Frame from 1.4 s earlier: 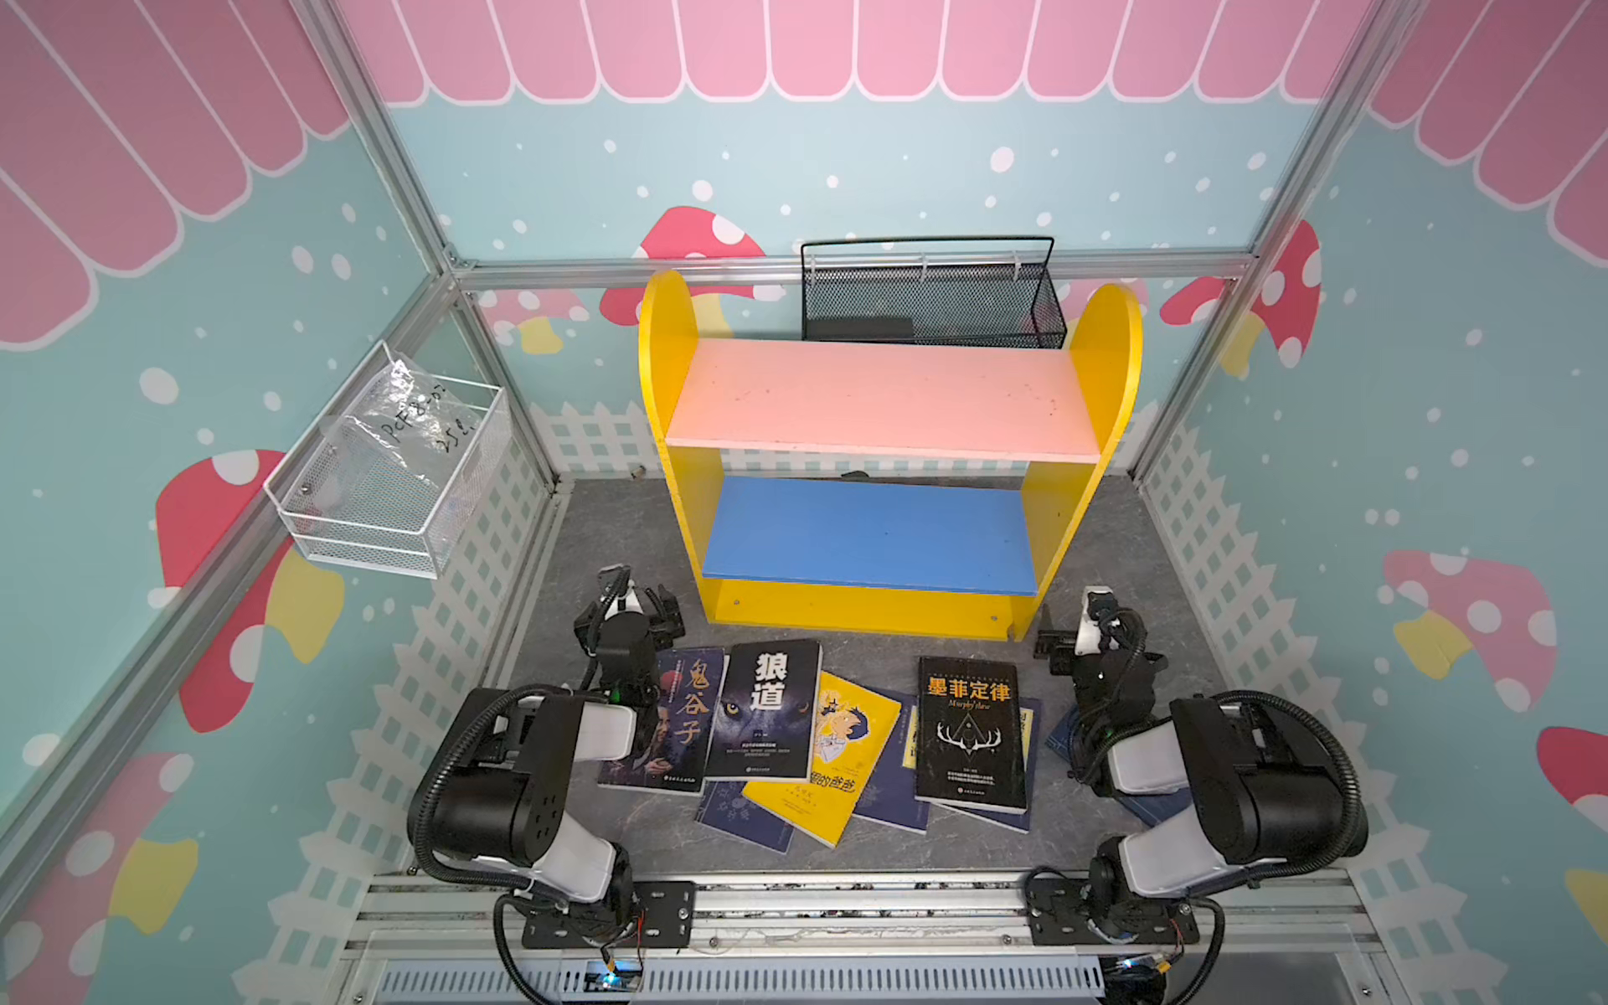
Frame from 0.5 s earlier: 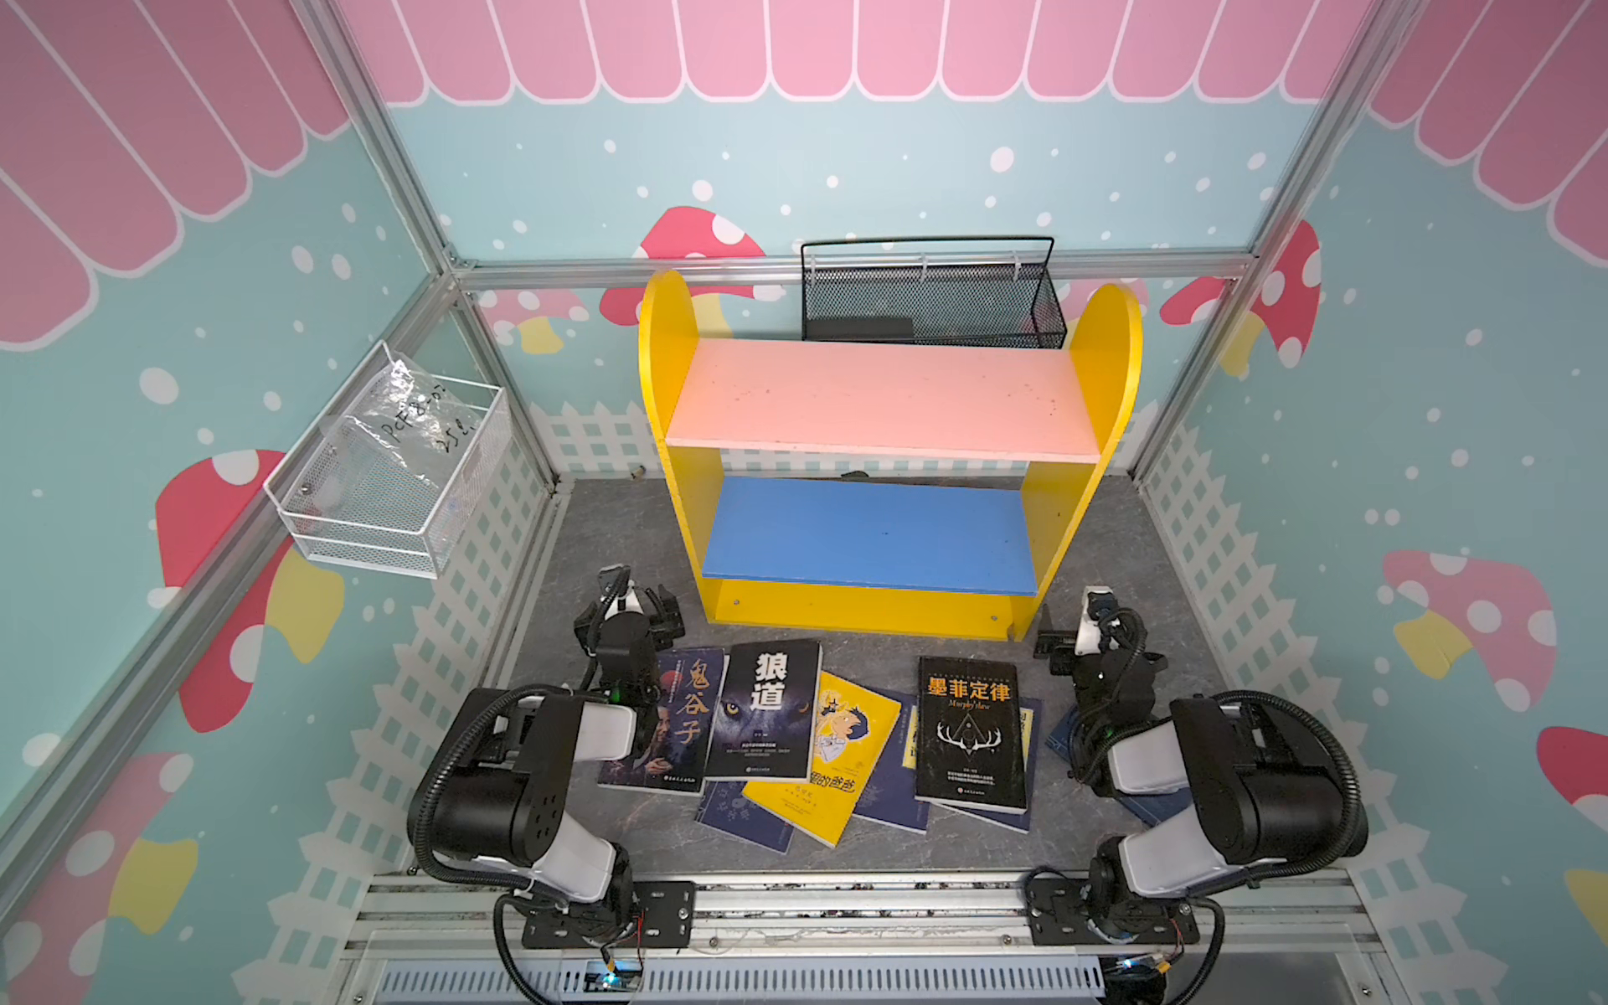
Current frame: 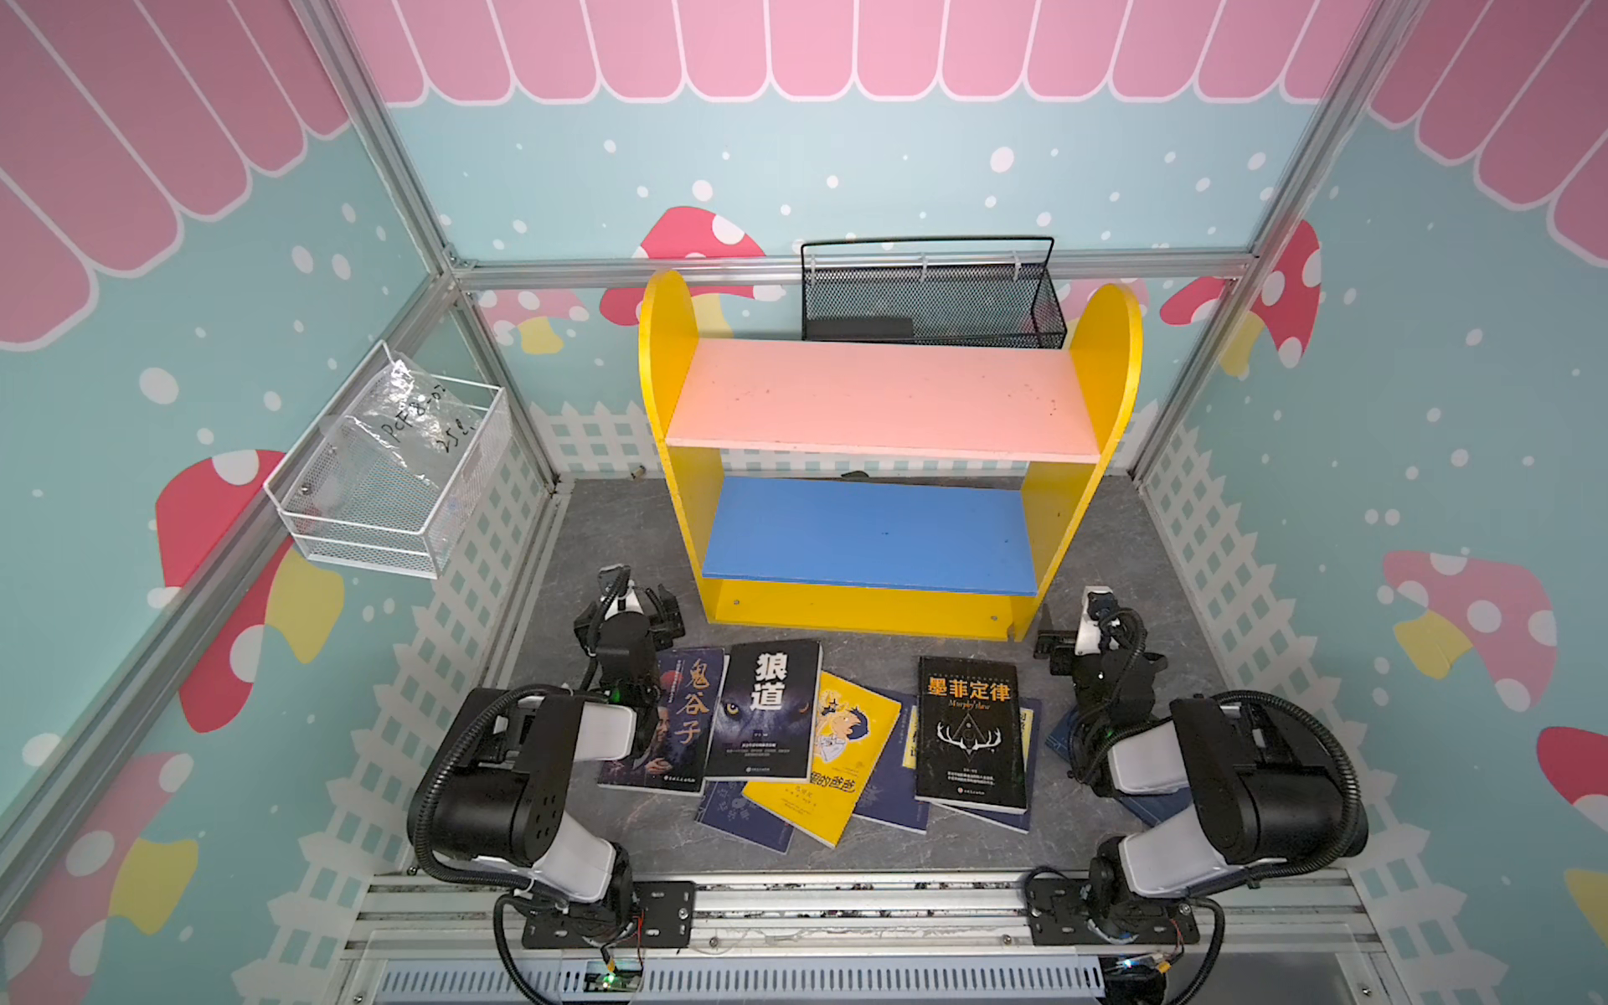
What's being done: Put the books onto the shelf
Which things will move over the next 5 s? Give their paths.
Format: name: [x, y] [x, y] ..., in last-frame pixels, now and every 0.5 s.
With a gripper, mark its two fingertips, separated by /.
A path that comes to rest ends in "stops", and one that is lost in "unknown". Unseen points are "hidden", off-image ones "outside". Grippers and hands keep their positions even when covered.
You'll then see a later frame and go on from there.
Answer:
left gripper: [598, 598]/[661, 588] [665, 613]/[704, 619] [733, 628]/[747, 651] [791, 639]/[785, 675] [811, 633]/[804, 672] [796, 628]/[790, 668] [769, 641]/[767, 678] [759, 677]/[759, 710] [772, 701]/[767, 732] [784, 701]/[775, 731] [789, 690]/[779, 722]
right gripper: [1050, 633]/[1123, 618] [1038, 639]/[1088, 644] [1025, 646]/[1053, 670] [1004, 649]/[1014, 689] [949, 643]/[961, 682] [947, 618]/[955, 651] [963, 592]/[966, 624] [918, 616]/[930, 652] [850, 659]/[863, 688] [817, 665]/[830, 690] [809, 650]/[822, 675]

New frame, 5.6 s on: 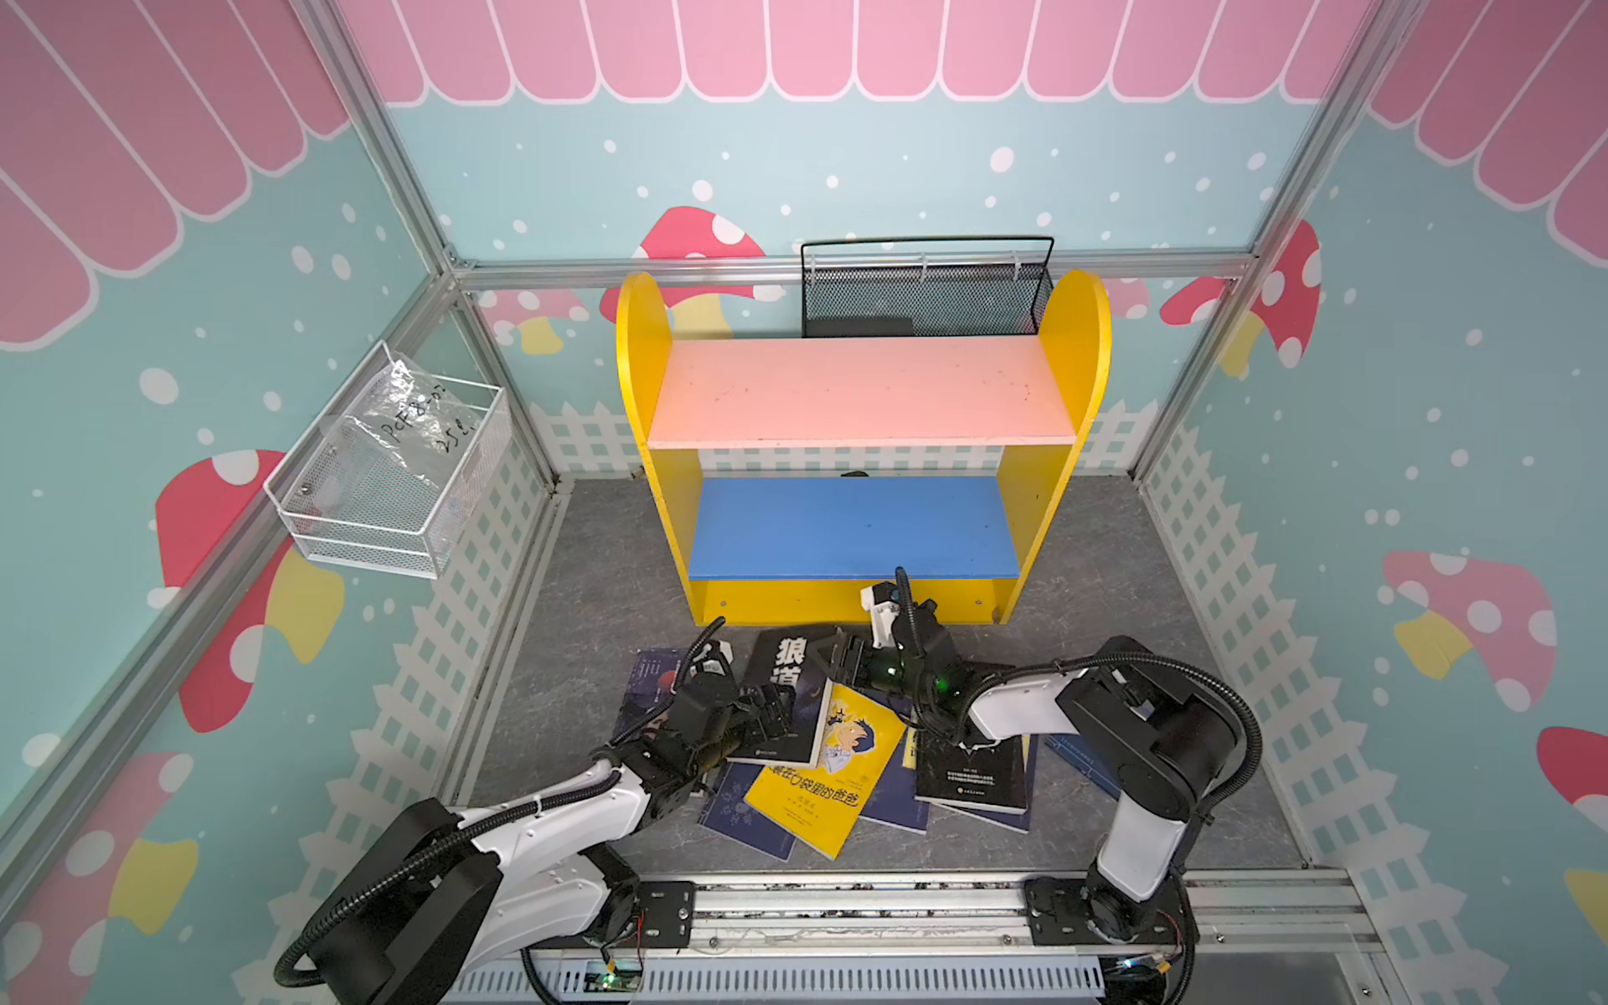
dark wolf-cover book: [784, 693] [781, 691] [791, 661] [844, 642] [868, 651] [860, 650] [849, 623] [862, 605] [861, 602] [855, 592] [833, 557]
left gripper: [791, 693]/[779, 724] [791, 693]/[779, 724] [783, 682]/[773, 716] [818, 684]/[806, 714] [856, 682]/[840, 698] [850, 667]/[840, 677] [837, 641]/[829, 648] [847, 620]/[840, 628] [851, 617]/[843, 625] [830, 604]/[819, 619] [747, 578]/[729, 630]
right gripper: [812, 646]/[827, 671] [809, 643]/[824, 668] [815, 621]/[826, 643] [874, 603]/[886, 625] [896, 603]/[908, 622] [891, 604]/[899, 616] [884, 613]/[892, 623] [897, 655]/[904, 663] [894, 650]/[901, 658] [887, 640]/[894, 648] [857, 592]/[864, 603]

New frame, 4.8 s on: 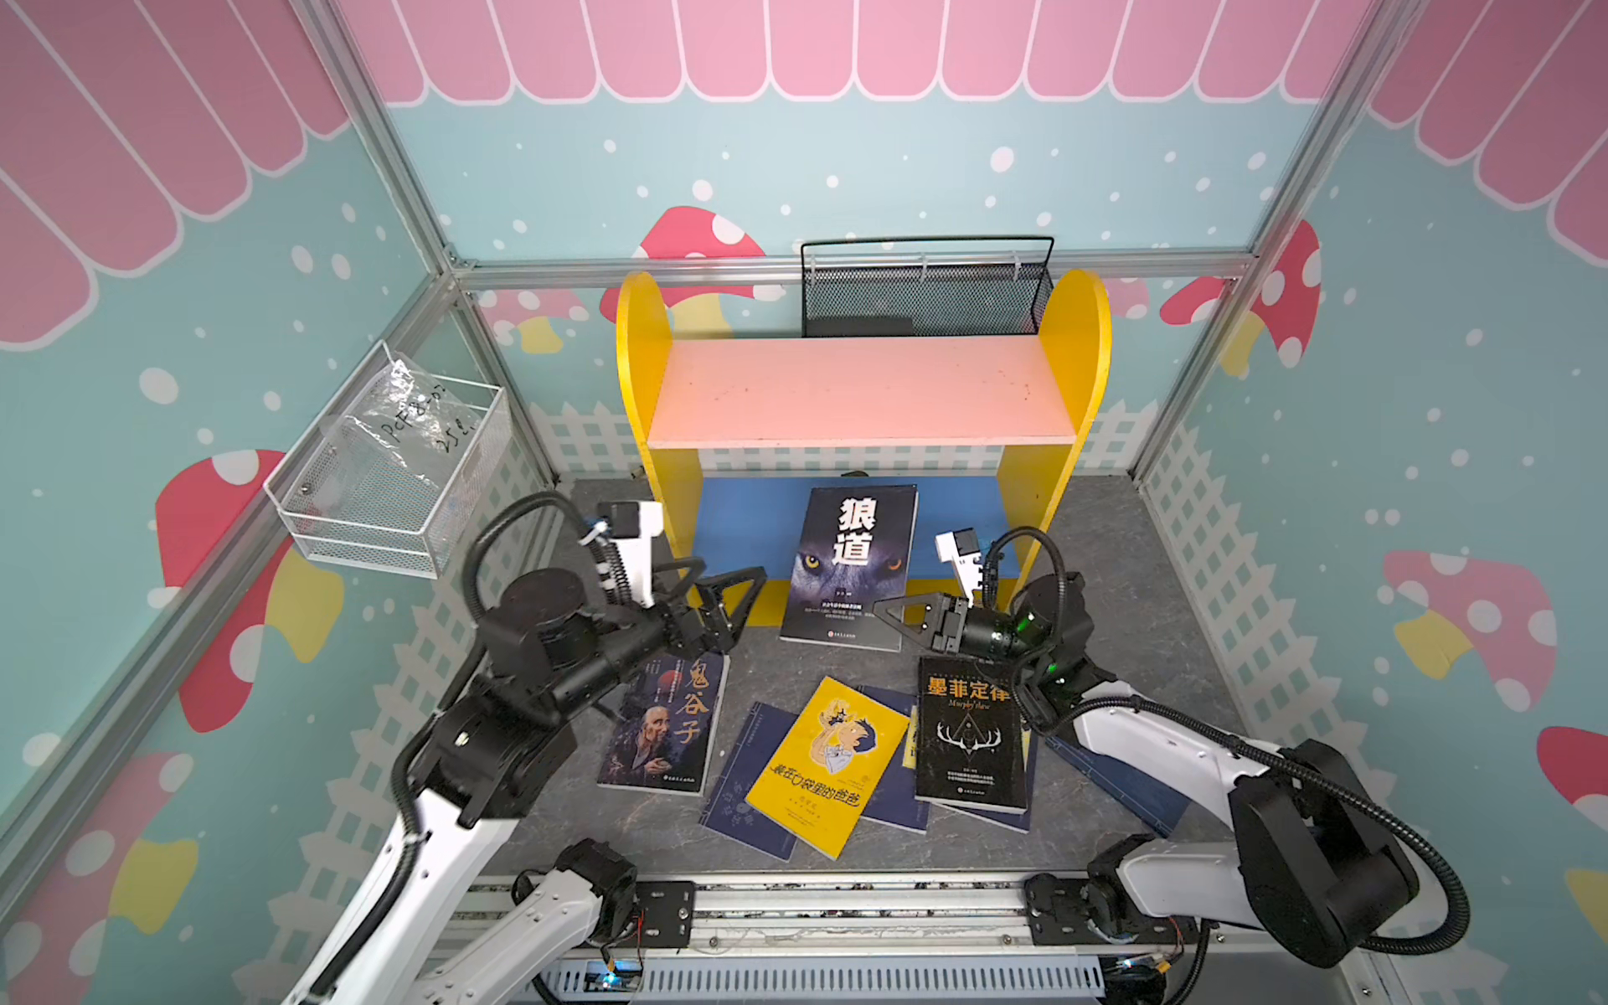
dark wolf-cover book: [849, 568] [808, 541] [773, 521] [749, 516] stops
left gripper: [764, 573]/[741, 623] [721, 587]/[710, 640] [701, 596]/[694, 652] [710, 597]/[699, 653] [711, 595]/[701, 653] [713, 595]/[703, 653] [716, 593]/[706, 651] [718, 593]/[706, 651] [709, 586]/[701, 646] stops
right gripper: [874, 606]/[882, 616] [830, 573]/[838, 584] [794, 546]/[802, 558] [773, 535]/[780, 548] [764, 533]/[771, 546] [764, 530]/[771, 545] [761, 528]/[769, 543] [750, 530]/[762, 545] [765, 525]/[771, 548] [756, 535]/[764, 558] [763, 547]/[771, 567]

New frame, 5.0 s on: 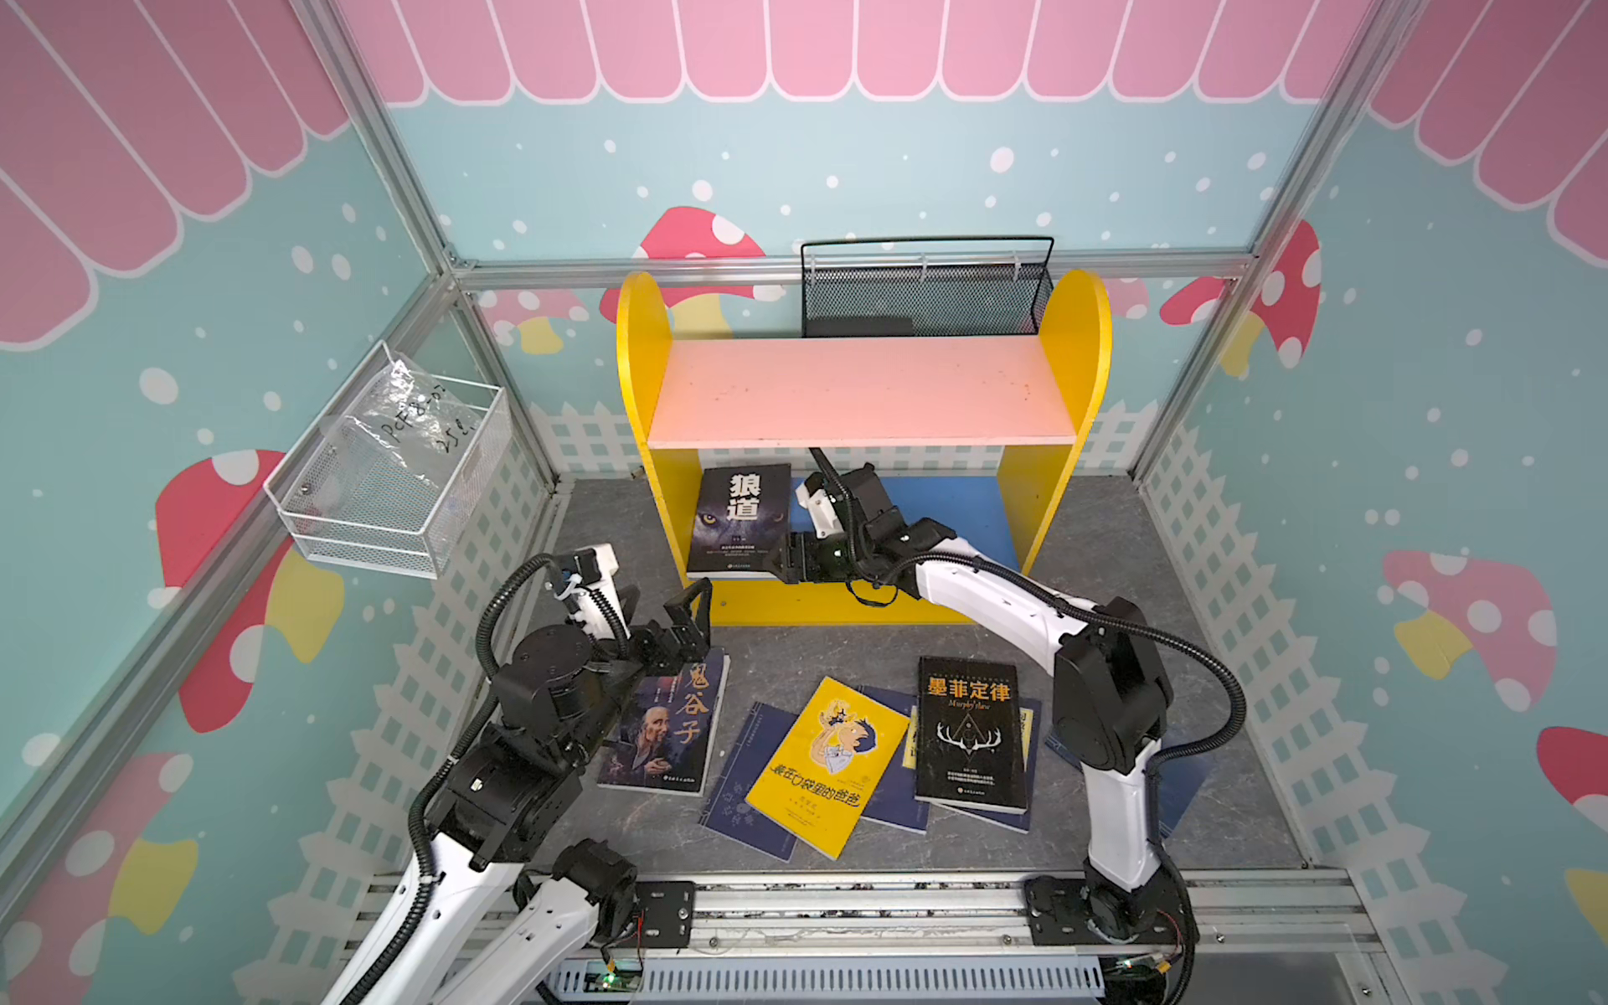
yellow cartoon-cover book: [827, 766] [827, 766] [827, 766] [827, 766] [827, 766] [816, 758] [812, 739] [809, 743] [807, 749] [802, 722] [799, 677]
left gripper: [708, 580]/[703, 638] [772, 595]/[762, 638] [813, 671]/[803, 706] [812, 709]/[800, 742] [802, 736]/[788, 767] [810, 748]/[795, 776] [825, 720]/[805, 752] [805, 724]/[785, 756] [786, 733]/[766, 762] [781, 712]/[763, 737] [783, 666]/[767, 687]
right gripper: [764, 548]/[771, 568] [815, 565]/[830, 593] [871, 682]/[886, 710] [878, 733]/[896, 759] [862, 749]/[879, 770] [838, 724]/[853, 747] [819, 701]/[834, 722] [814, 700]/[829, 720] [808, 700]/[824, 720] [802, 675]/[819, 694] [813, 665]/[826, 681]

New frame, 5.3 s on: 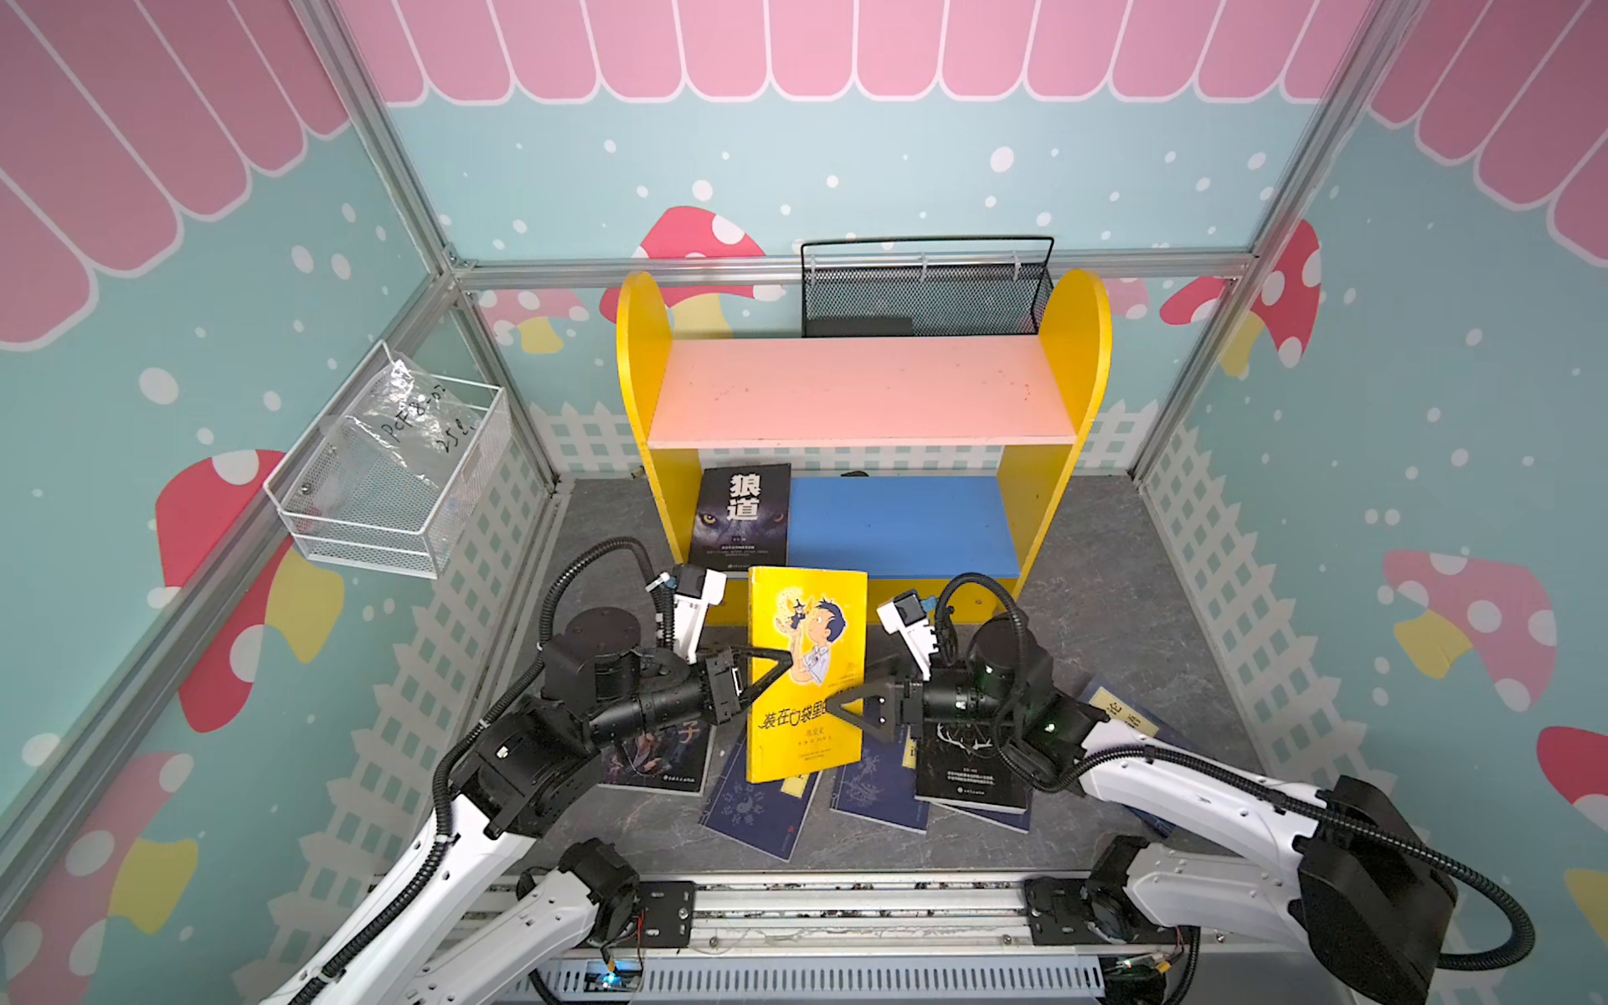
yellow cartoon-cover book: [807, 671] [829, 658] [833, 646] [828, 636] [827, 625] [828, 600] [796, 543] [770, 511] [745, 512] stops
left gripper: [794, 658]/[776, 673] [807, 645]/[795, 656] [809, 634]/[799, 644] [806, 625]/[796, 635] [783, 608]/[771, 632] [717, 586]/[699, 648] [683, 605]/[674, 668] [674, 619]/[669, 680] [694, 639]/[689, 693] stops
right gripper: [827, 701]/[837, 711] [851, 727]/[859, 736] [859, 729]/[866, 737] [858, 719]/[865, 728] [853, 698]/[860, 708] [833, 649]/[841, 658] [801, 593]/[808, 601] [781, 551]/[789, 558] [767, 536]/[775, 546] [769, 526]/[776, 536] [754, 528]/[761, 538]

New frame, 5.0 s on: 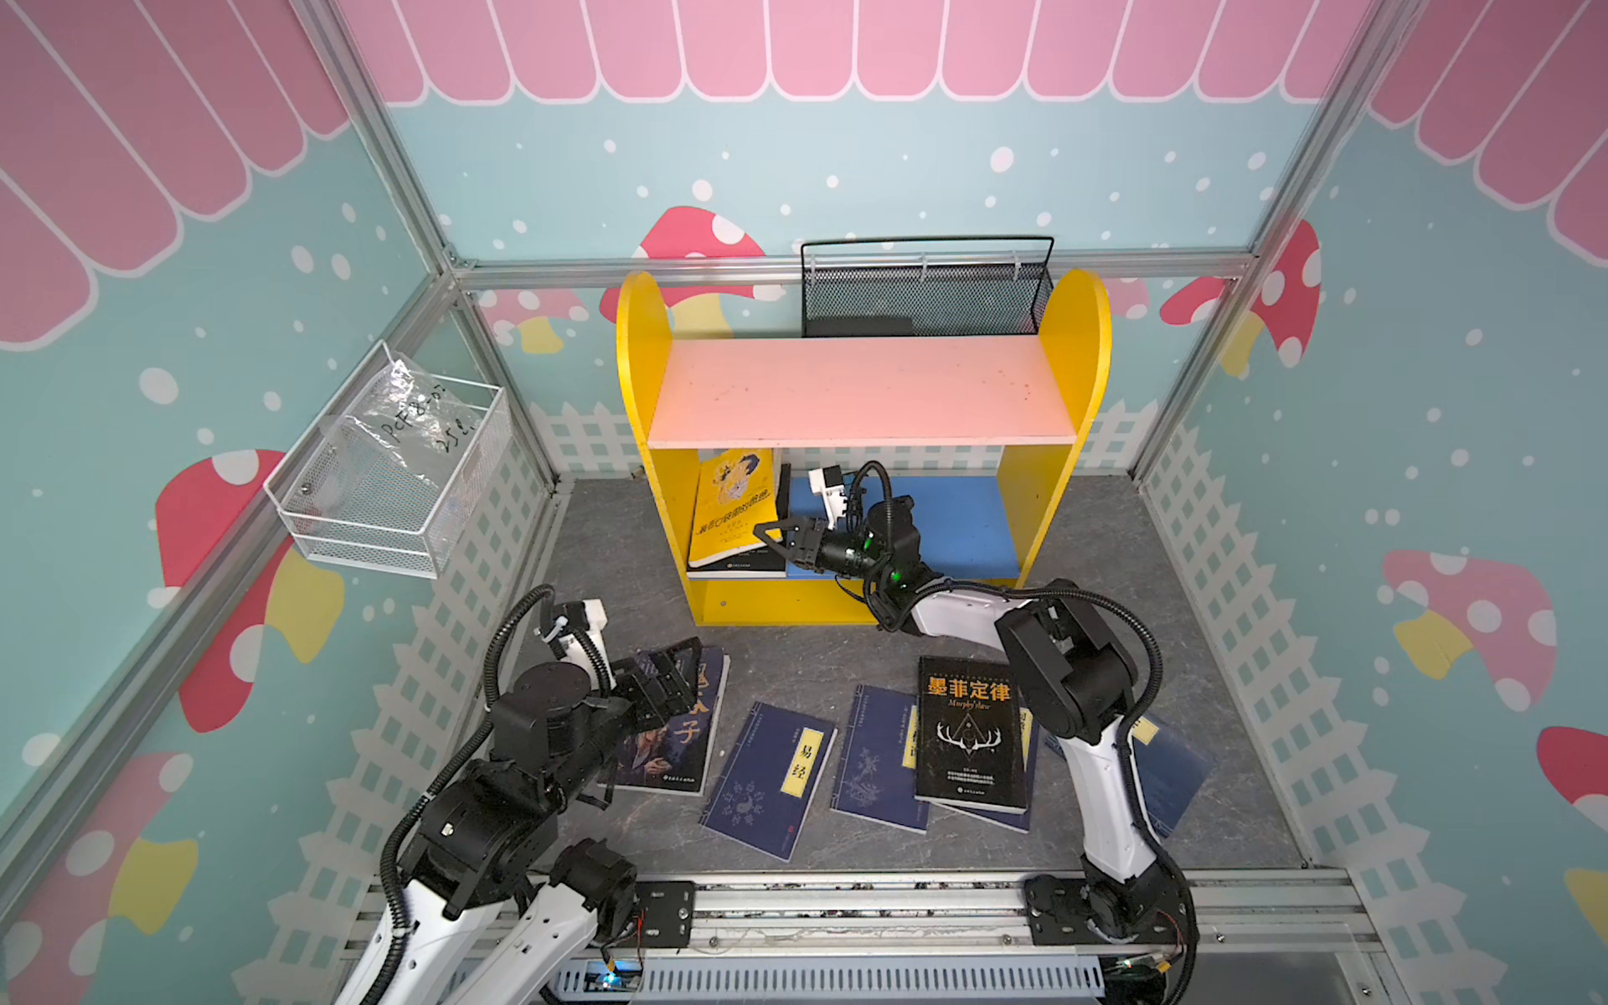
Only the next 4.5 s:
left gripper: [696, 641]/[691, 693] [696, 643]/[691, 696] [696, 643]/[691, 696] [695, 643]/[690, 696] [691, 641]/[688, 696] [691, 641]/[688, 696] [715, 655]/[708, 706] [756, 679]/[740, 723] [807, 704]/[786, 741] [898, 734]/[881, 763]
right gripper: [754, 528]/[761, 538] [754, 530]/[761, 540] [753, 536]/[761, 546] [751, 539]/[759, 549] [750, 548]/[758, 558] [746, 559]/[756, 570] [791, 587]/[801, 604] [865, 631]/[875, 657] [934, 673]/[944, 705] [979, 709]/[991, 738]

